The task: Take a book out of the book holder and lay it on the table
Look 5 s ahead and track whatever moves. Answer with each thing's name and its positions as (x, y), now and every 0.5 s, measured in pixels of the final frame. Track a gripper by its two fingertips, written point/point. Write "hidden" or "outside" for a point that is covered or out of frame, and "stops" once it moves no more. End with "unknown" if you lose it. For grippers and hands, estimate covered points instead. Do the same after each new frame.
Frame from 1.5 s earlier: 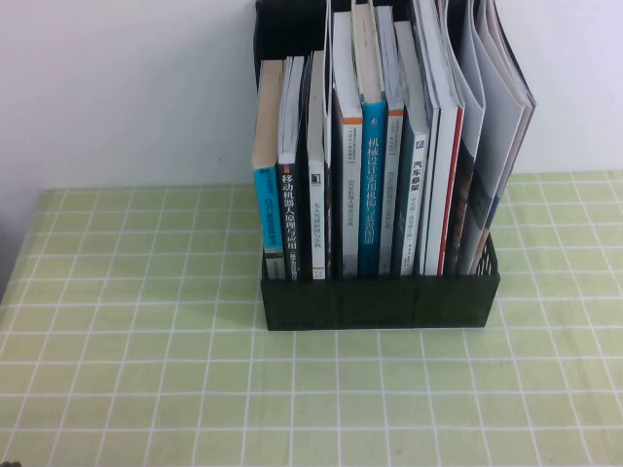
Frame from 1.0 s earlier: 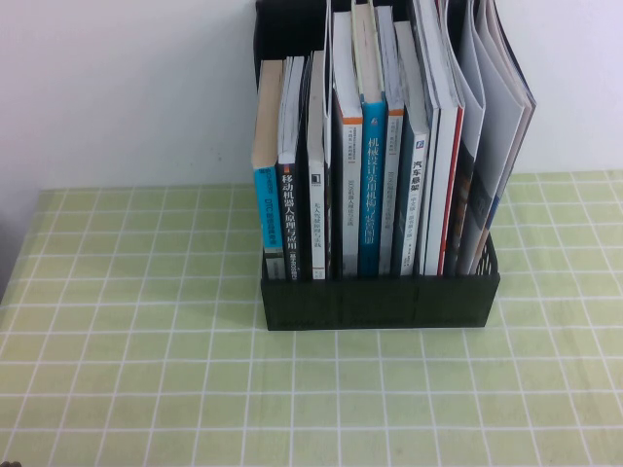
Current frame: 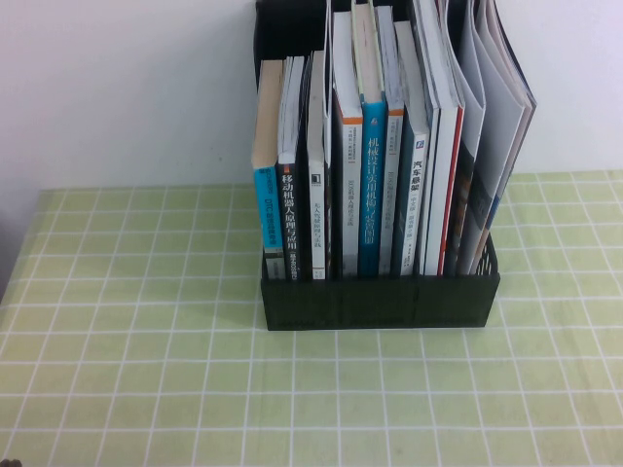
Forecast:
robot's left gripper: outside outside outside outside (38, 123)/(38, 123) (299, 100)/(299, 100) (413, 74)/(413, 74) (570, 79)/(570, 79) (548, 88)/(548, 88) (534, 85)/(534, 85) (531, 85)/(531, 85)
robot's right gripper: outside outside outside outside outside outside outside outside (598, 192)/(607, 188) (498, 145)/(519, 134) (464, 182)/(474, 179)

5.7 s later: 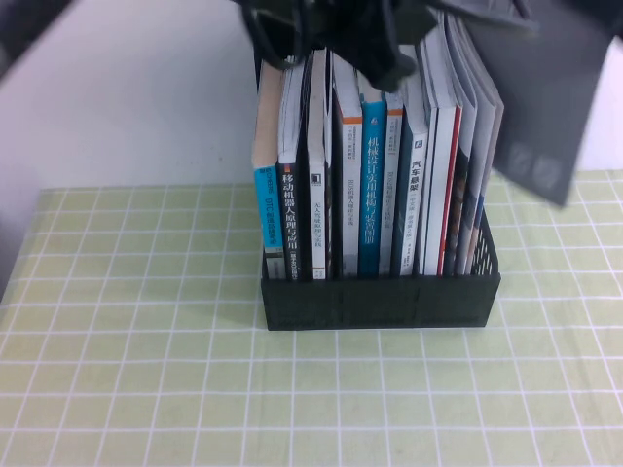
thin booklet with robot arm cover: (537, 78) (482, 73) (452, 193) (415, 310) (380, 383) (389, 405) stops
robot's left gripper: (421, 19)/(421, 19) (223, 77)/(223, 77) (106, 283)/(106, 283) (88, 310)/(89, 310) (87, 322)/(87, 322) (85, 324)/(85, 324) (60, 365)/(60, 365) outside outside outside outside
robot's right gripper: outside outside (450, 186)/(450, 185) (346, 285)/(346, 284) (346, 413)/(346, 413) outside (201, 190)/(201, 169) outside outside outside outside

